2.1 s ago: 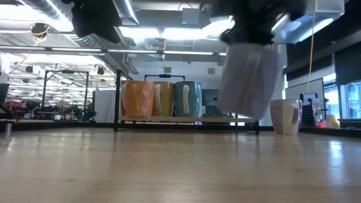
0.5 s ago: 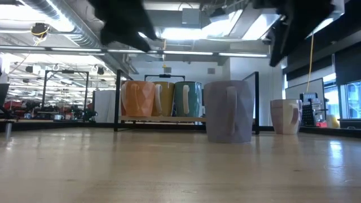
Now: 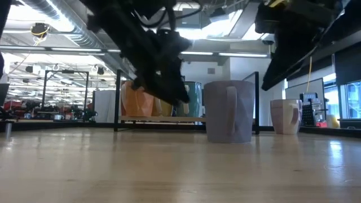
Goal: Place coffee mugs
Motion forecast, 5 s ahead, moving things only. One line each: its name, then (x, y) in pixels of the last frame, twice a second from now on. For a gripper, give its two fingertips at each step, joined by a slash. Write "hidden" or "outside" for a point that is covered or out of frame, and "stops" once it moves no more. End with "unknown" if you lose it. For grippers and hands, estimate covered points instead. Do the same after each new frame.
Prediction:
lavender mug: (229, 112) (229, 112) (229, 112) (229, 112) (226, 112) (221, 108) (204, 95) (188, 82) (176, 87) (170, 94) (168, 98)
robot's left gripper: (179, 105)/(187, 102) (198, 103)/(206, 97) (179, 88)/(185, 80) (166, 77)/(171, 68) (156, 84)/(159, 77) (154, 80)/(157, 72) (132, 23)/(133, 8) (122, 13)/(120, 0) (119, 16)/(117, 4) stops
robot's right gripper: (265, 82)/(264, 88) (248, 86)/(251, 89) (258, 50)/(259, 63) (257, 72)/(263, 85) (227, 98)/(242, 106) (238, 107)/(239, 107) (232, 90)/(234, 90) (194, 74)/(196, 75) (174, 81)/(175, 81) (173, 88)/(174, 89) (170, 92)/(172, 92)

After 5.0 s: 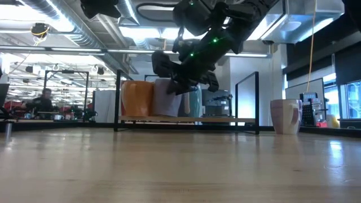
pink and white mug: (286, 117) (286, 117) (286, 117) (286, 117) (286, 117) (286, 117) (286, 117) (286, 117) (287, 115) (288, 114) (273, 107)
robot's right gripper: (170, 92)/(172, 92) (164, 90)/(170, 92) (156, 89)/(166, 93) (166, 84)/(176, 86) (207, 58)/(215, 60) (264, 61)/(272, 63) (292, 93)/(303, 93) (287, 107)/(299, 107) (290, 107)/(292, 107) (295, 106)/(297, 106) (300, 101)/(302, 101)

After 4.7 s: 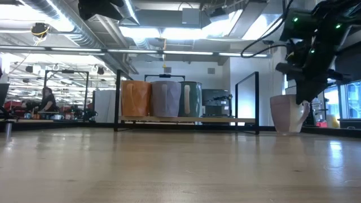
pink and white mug: (289, 113) (262, 102) (235, 92) (214, 89) (203, 98) (195, 98) stops
robot's left gripper: (122, 18)/(122, 6) (121, 18)/(122, 6) (121, 19)/(121, 7) (121, 18)/(121, 7) (121, 18)/(121, 7) (123, 19)/(123, 9) (123, 19)/(123, 8) (123, 19)/(123, 8) (123, 18)/(123, 8) outside (102, 41)/(101, 40)
robot's right gripper: (297, 102)/(299, 103) (299, 98)/(300, 98) (261, 84)/(263, 85) (221, 84)/(223, 84) (213, 89)/(215, 90) (203, 90)/(206, 91) (197, 86)/(204, 88) (191, 83)/(200, 87) (198, 76)/(206, 79) (221, 19)/(221, 20) (260, 29)/(260, 29)

